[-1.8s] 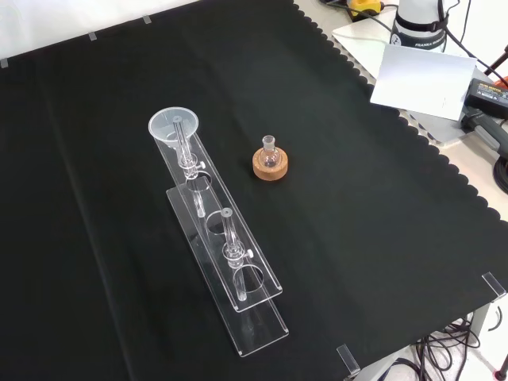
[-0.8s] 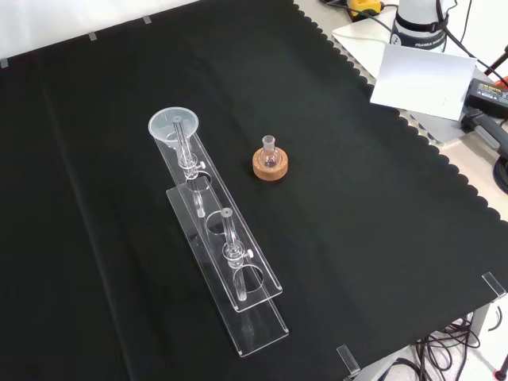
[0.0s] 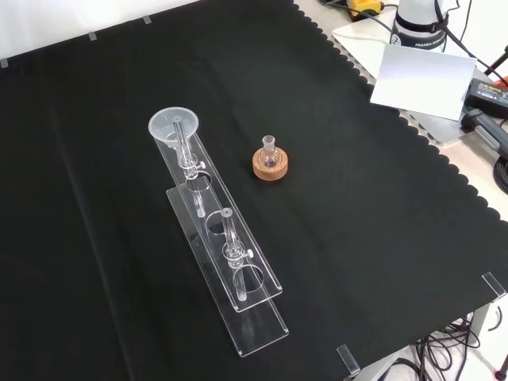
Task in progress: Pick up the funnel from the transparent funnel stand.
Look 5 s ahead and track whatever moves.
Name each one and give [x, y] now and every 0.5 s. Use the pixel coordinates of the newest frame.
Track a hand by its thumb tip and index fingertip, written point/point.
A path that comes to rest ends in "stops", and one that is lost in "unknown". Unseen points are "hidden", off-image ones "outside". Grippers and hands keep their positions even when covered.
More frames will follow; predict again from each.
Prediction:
five-fingered robot hand: outside [214, 13]/[137, 0] [210, 71]/[135, 59] [217, 92]/[140, 89] [225, 113]/[145, 119] [222, 123]/[143, 130] [217, 129]/[140, 138] [214, 133]/[139, 141] [213, 134]/[139, 143] [212, 137]/[139, 144] [213, 140]/[140, 145]

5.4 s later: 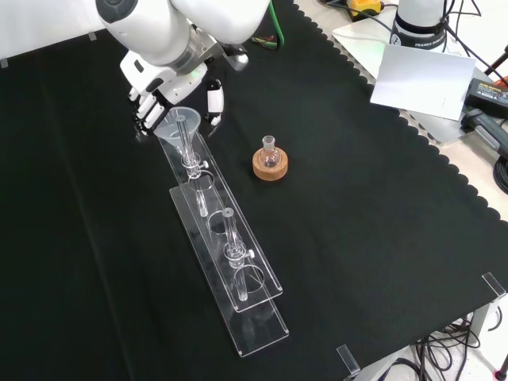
translucent plastic funnel: [177, 129] [174, 125] [179, 129] [179, 129] [179, 129] [179, 129] [179, 129] [179, 129] [180, 129] [182, 114] [184, 99]
five-fingered robot hand: [209, 136]/[142, 140] [199, 123]/[150, 121] [189, 86]/[170, 79] [219, 100]/[139, 86] [224, 123]/[143, 120] [224, 130]/[145, 128] [224, 133]/[146, 133] [219, 137]/[143, 137] [211, 137]/[147, 138] [212, 124]/[148, 118] [214, 111]/[149, 98]

